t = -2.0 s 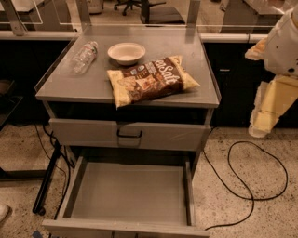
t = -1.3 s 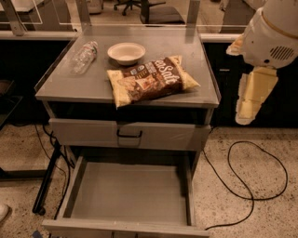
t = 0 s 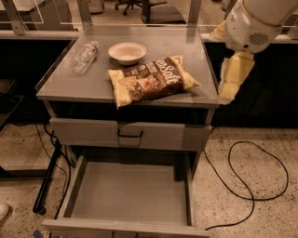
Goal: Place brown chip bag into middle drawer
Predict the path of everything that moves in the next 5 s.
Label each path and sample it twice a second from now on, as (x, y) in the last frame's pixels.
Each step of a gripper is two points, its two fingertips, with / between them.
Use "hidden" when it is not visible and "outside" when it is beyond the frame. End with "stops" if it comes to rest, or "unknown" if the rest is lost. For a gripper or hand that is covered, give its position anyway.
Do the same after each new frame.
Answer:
robot gripper with yellow fingers: (224, 101)/(210, 36) (209, 89)/(194, 29) (201, 84)/(185, 25) (185, 85)/(170, 27) (170, 86)/(155, 36) (169, 87)/(153, 38) (167, 89)/(150, 45) (167, 94)/(151, 54) (165, 97)/(153, 63) (164, 94)/(156, 73) (162, 90)/(158, 81)

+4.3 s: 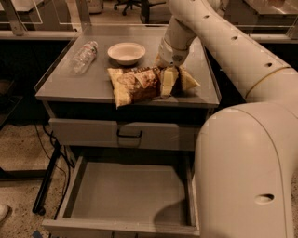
brown chip bag: (150, 83) (150, 81) (149, 79) (151, 75) (157, 67) (157, 65) (158, 65) (159, 73) (157, 85) (155, 98) (151, 116)
robot gripper with yellow fingers: (165, 96)/(155, 70) (162, 91)/(158, 78) (161, 88)/(158, 80) (163, 83)/(160, 75) (169, 71)/(165, 65) (169, 69)/(165, 63) (169, 69)/(166, 62) (170, 77)/(167, 70) (169, 88)/(166, 81) (167, 102)/(164, 95) (163, 120)/(160, 112)

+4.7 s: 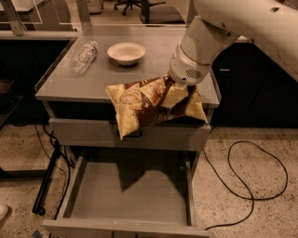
brown chip bag: (154, 103) (150, 123) (146, 142) (142, 157) (140, 165) (137, 174) (134, 183) (130, 192) (127, 199) (129, 197) (130, 196)
robot gripper with yellow fingers: (166, 106)/(163, 99) (161, 127)/(159, 119) (156, 146)/(154, 139) (152, 161)/(150, 154) (149, 170)/(148, 163) (146, 180)/(145, 173) (143, 190)/(142, 183) (138, 198)/(137, 191) (135, 205)/(134, 198) (136, 202)/(135, 196) (137, 201)/(136, 195)

